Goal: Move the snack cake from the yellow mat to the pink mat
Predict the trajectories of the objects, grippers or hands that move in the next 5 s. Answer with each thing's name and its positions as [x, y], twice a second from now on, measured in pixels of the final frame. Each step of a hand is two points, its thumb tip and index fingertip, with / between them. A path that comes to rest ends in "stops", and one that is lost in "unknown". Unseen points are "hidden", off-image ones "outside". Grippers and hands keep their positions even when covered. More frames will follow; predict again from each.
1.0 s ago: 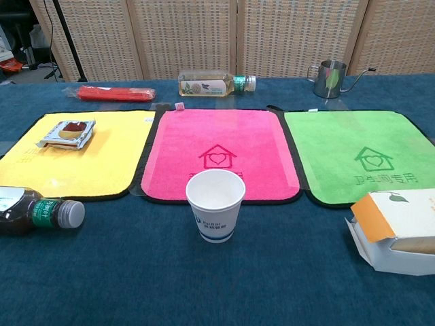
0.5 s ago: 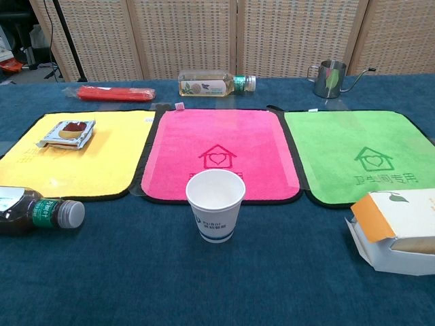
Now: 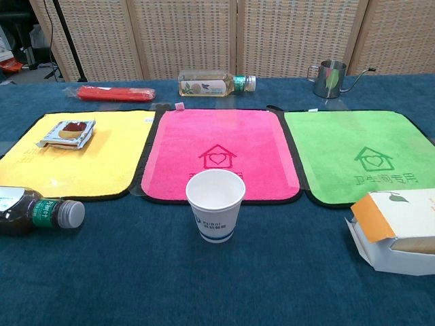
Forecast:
wrapped snack cake: [67, 134] [67, 134] [67, 134] [67, 134] [67, 134] [67, 134] [67, 134] [67, 134] [73, 134] [86, 135] [107, 135]
five-fingered robot hand: outside outside outside [36, 139]/[42, 93] [55, 118]/[56, 93] [44, 109]/[43, 89] [38, 118]/[35, 100] [51, 124]/[50, 107] [66, 130]/[67, 111] [80, 133]/[81, 111] [101, 137]/[103, 112]

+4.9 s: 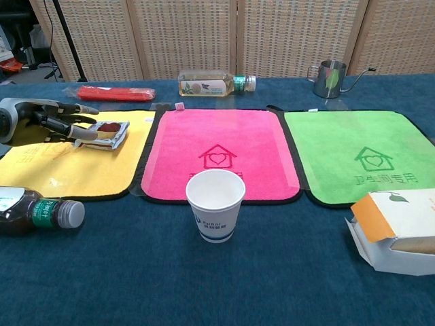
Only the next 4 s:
wrapped snack cake: [103, 135] [123, 136] [151, 139] [175, 142] [199, 147] [213, 150] stops
five-fingered robot hand: [97, 136]/[99, 112] [117, 139]/[119, 113] [145, 144]/[147, 117] [169, 149]/[171, 120] [192, 154]/[194, 122] [202, 151]/[203, 117] [137, 93]/[141, 40] outside outside

